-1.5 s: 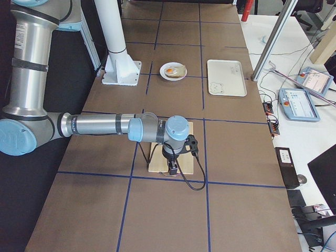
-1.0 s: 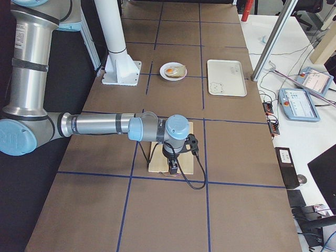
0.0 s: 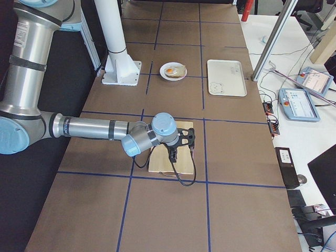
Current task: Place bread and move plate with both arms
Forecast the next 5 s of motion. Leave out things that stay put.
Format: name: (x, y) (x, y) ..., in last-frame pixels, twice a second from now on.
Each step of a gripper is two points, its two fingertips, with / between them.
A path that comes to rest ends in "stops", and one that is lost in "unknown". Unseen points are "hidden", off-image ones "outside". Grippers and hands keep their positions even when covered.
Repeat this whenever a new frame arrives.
plain bread slice: (176, 138) (176, 138) (176, 138) (176, 138) (176, 138) (176, 138) (176, 135) (176, 127) (178, 114) (182, 94) (184, 77)
robot's right gripper: (176, 141)/(176, 158) (176, 132)/(175, 147) (172, 134)/(172, 148) (171, 136)/(170, 148) (170, 136)/(169, 147) (169, 139)/(169, 143) (169, 141)/(169, 141) (168, 132)/(168, 133) (171, 118)/(171, 119) (177, 99)/(177, 99) (181, 75)/(181, 75)

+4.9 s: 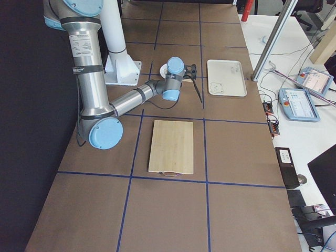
plain bread slice: (185, 78) (182, 74) (179, 70) (176, 68) stops
robot's left gripper: outside/(179, 3) outside/(179, 3) outside/(179, 3) outside/(179, 3) outside/(179, 3) outside/(180, 3) outside/(186, 2) outside/(189, 2) (191, 6)/(188, 9) (187, 23)/(186, 25) (181, 43)/(183, 42)
robot's right gripper: (181, 80)/(181, 80) (178, 63)/(178, 63) (171, 62)/(171, 62) (171, 69)/(171, 69) (168, 72)/(168, 73) (171, 67)/(170, 75) (185, 74)/(184, 85) (193, 105)/(197, 117) (178, 144)/(185, 160) (168, 154)/(174, 171) (168, 154)/(173, 171)

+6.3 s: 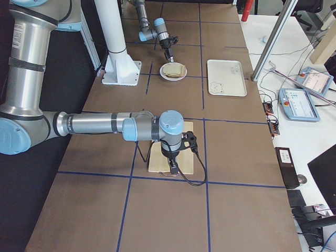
plain bread slice: (174, 69) (174, 69) (174, 70) (177, 66) (182, 62) (204, 65) (226, 67) (230, 69) (230, 72) stops
round white plate: (173, 71) (173, 72) (174, 72) (176, 69) (181, 65) (203, 67) (225, 70) (228, 72) (228, 73) stops
bread slice with fried egg: (175, 71) (175, 72) (175, 72) (178, 69) (183, 65) (205, 67) (226, 70) (230, 72) (230, 74) stops
robot's left gripper: (170, 67)/(172, 65) (171, 69)/(172, 68) (172, 69)/(172, 69) (172, 66)/(172, 65) (178, 61)/(178, 61) (199, 61)/(199, 61) (218, 67)/(218, 67) (220, 71)/(221, 71) (216, 69)/(222, 65) (207, 60)/(213, 56) (201, 45)/(204, 47)

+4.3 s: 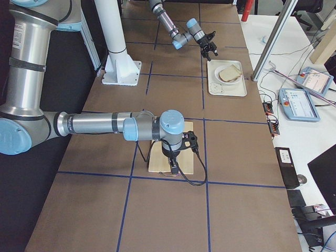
robot's left gripper: (210, 63)/(216, 59) (203, 50)/(206, 50) (200, 32)/(199, 39) (199, 12)/(195, 19) (186, 0)/(185, 5) outside/(179, 1) stops

